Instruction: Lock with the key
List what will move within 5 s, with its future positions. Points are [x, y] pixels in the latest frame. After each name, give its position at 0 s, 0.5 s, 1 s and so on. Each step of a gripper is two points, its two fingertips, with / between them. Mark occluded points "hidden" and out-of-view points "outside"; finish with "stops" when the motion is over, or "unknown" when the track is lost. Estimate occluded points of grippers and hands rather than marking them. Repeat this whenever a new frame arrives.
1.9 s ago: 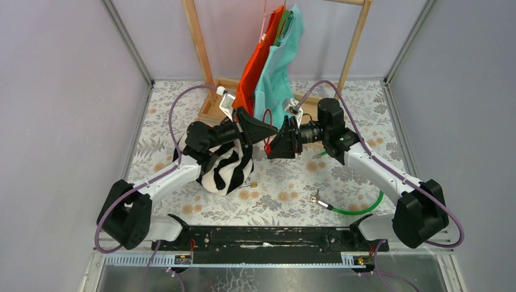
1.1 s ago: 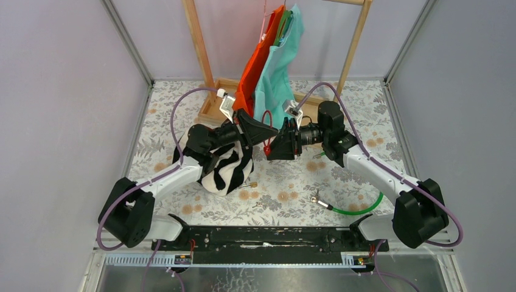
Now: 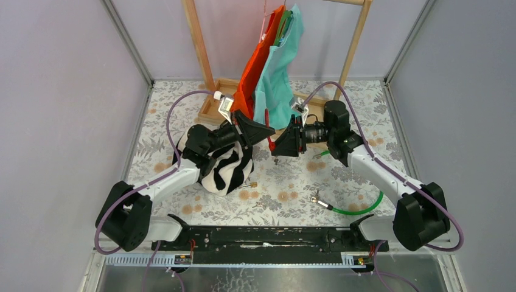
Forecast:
red cable padlock: [269, 132] [273, 127] [276, 122] [276, 120] [275, 121] [271, 124] [261, 128] [257, 131] [257, 133] [257, 135] [257, 131]
robot's left gripper: [275, 129]/[275, 129] [274, 125]/[279, 130] [279, 130]/[285, 130] [284, 133]/[287, 132] [284, 135]/[287, 133] [282, 136]/[283, 135] [267, 137]/[268, 137] [264, 139]/[265, 140] stops
robot's right gripper: [272, 151]/[272, 146] [279, 147]/[280, 140] [280, 139]/[283, 133] [283, 139]/[286, 133] [283, 139]/[287, 134] [281, 142]/[286, 135] [278, 143]/[284, 128] [276, 156]/[275, 143] [272, 160]/[270, 152] [271, 158]/[270, 154] [269, 153]/[269, 151]

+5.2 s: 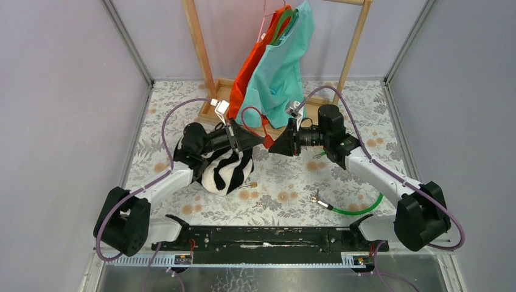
robot's left gripper: [264, 138]/[265, 138] [263, 136]/[264, 135] [261, 135]/[262, 134] [261, 136]/[262, 135] [262, 135]/[263, 135] [262, 135]/[262, 135] [261, 135]/[261, 134] [259, 134]/[260, 133] [258, 136]/[259, 135] [257, 137]/[258, 136] [251, 131]/[251, 131]
robot's right gripper: [269, 149]/[269, 147] [268, 145]/[270, 143] [270, 144]/[275, 136] [269, 146]/[273, 139] [269, 146]/[270, 143] [269, 144]/[270, 143] [268, 143]/[269, 141] [269, 142]/[270, 140] [269, 144]/[271, 142] [270, 145]/[271, 143] [276, 153]/[278, 151]

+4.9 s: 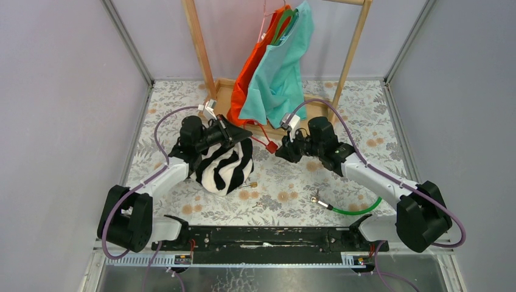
small metal keys: [277, 154] [271, 149] [265, 148] [264, 148] [264, 149] [263, 148] [263, 148] hidden hidden hidden hidden
robot's left gripper: [251, 131]/[251, 131] [251, 134]/[255, 129] [259, 139]/[262, 135] [261, 136]/[262, 135] [260, 136]/[262, 135] [260, 138]/[261, 136] [260, 138]/[261, 136] [259, 138]/[261, 136] [256, 136]/[257, 134] [256, 140]/[257, 138] [256, 141]/[257, 139]
robot's right gripper: [276, 153]/[278, 151] [271, 147]/[272, 145] [264, 144]/[265, 142] [262, 144]/[263, 143] [261, 145]/[266, 139] [263, 143]/[269, 136] [261, 148]/[266, 142] [260, 145]/[262, 143] [261, 142]/[261, 142] [261, 147]/[261, 147] [261, 148]/[261, 148]

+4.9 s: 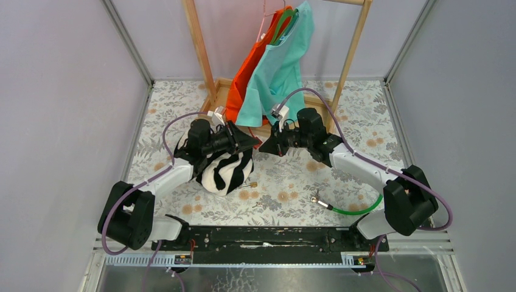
red cable padlock: [248, 134] [246, 132] [239, 128] [238, 128] [248, 144] [257, 154] [270, 157] [275, 160] stops
robot's left gripper: [256, 141]/[257, 139] [256, 140]/[257, 139] [249, 135]/[250, 133] [245, 135]/[247, 133] [253, 150]/[255, 150] [264, 165]/[266, 165] [278, 165]/[281, 166] [276, 172]/[282, 172] [270, 168]/[282, 171] [267, 164]/[279, 171] [269, 166]/[279, 174]
robot's right gripper: [261, 148]/[261, 148] [263, 146]/[263, 146] [273, 150]/[273, 150] [279, 159]/[279, 159] [284, 189]/[285, 188] [288, 192]/[293, 178] [314, 172]/[326, 159] [324, 184]/[334, 171] [325, 196]/[332, 181] [322, 206]/[325, 196] [308, 182]/[309, 179]

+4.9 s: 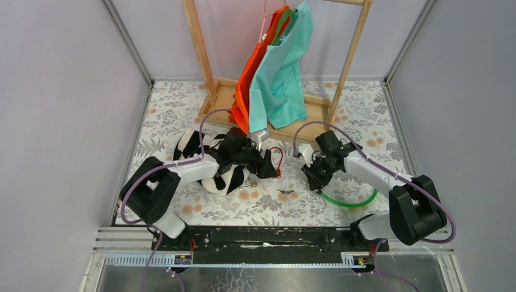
green cable lock: [343, 177] [325, 173] [323, 173] [322, 173] [321, 173] [320, 173] [320, 174] [319, 174] [319, 176] [312, 175] [301, 179]
robot's left gripper: [268, 166]/[278, 174] [281, 164]/[288, 172] [294, 156]/[300, 160] [297, 156]/[299, 157] [296, 158]/[298, 159] [295, 158]/[297, 159] [296, 159]/[297, 160] [296, 160]/[297, 161] [295, 158]/[297, 160] [290, 156]/[291, 158] [286, 157]/[287, 159]
robot's right gripper: [311, 188]/[313, 186] [292, 155]/[295, 153] [291, 148]/[294, 147] [292, 145]/[294, 145] [296, 146]/[309, 141] [324, 144]/[340, 138] [332, 161]/[343, 154] [331, 159]/[337, 154] [335, 161]/[335, 161] [329, 154]/[329, 154] [315, 159]/[315, 159]

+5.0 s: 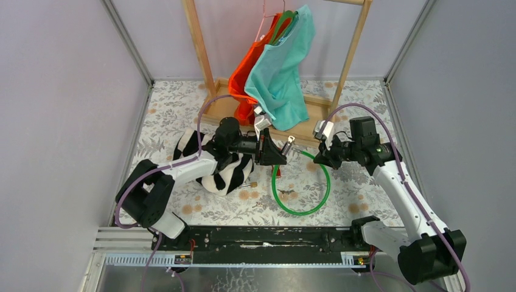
green cable lock: [301, 179] [297, 181] [295, 183] [293, 184] [291, 183] [290, 179] [291, 176] [286, 175] [285, 180] stops
robot's left gripper: [286, 157]/[287, 159] [286, 158]/[286, 161] [286, 160]/[285, 162] [284, 163]/[284, 165] [284, 162]/[283, 165] [285, 156]/[285, 159] [284, 159]/[285, 162] [284, 160]/[284, 164] [285, 166]/[285, 170] stops
robot's right gripper: [314, 159]/[314, 159] [310, 161]/[310, 161] [308, 165]/[308, 165] [307, 165]/[307, 165] [300, 163]/[300, 163] [300, 155]/[300, 155] [300, 155]/[300, 155] [297, 156]/[297, 156] [298, 164]/[299, 161] [298, 173]/[301, 160] [305, 168]/[309, 152]

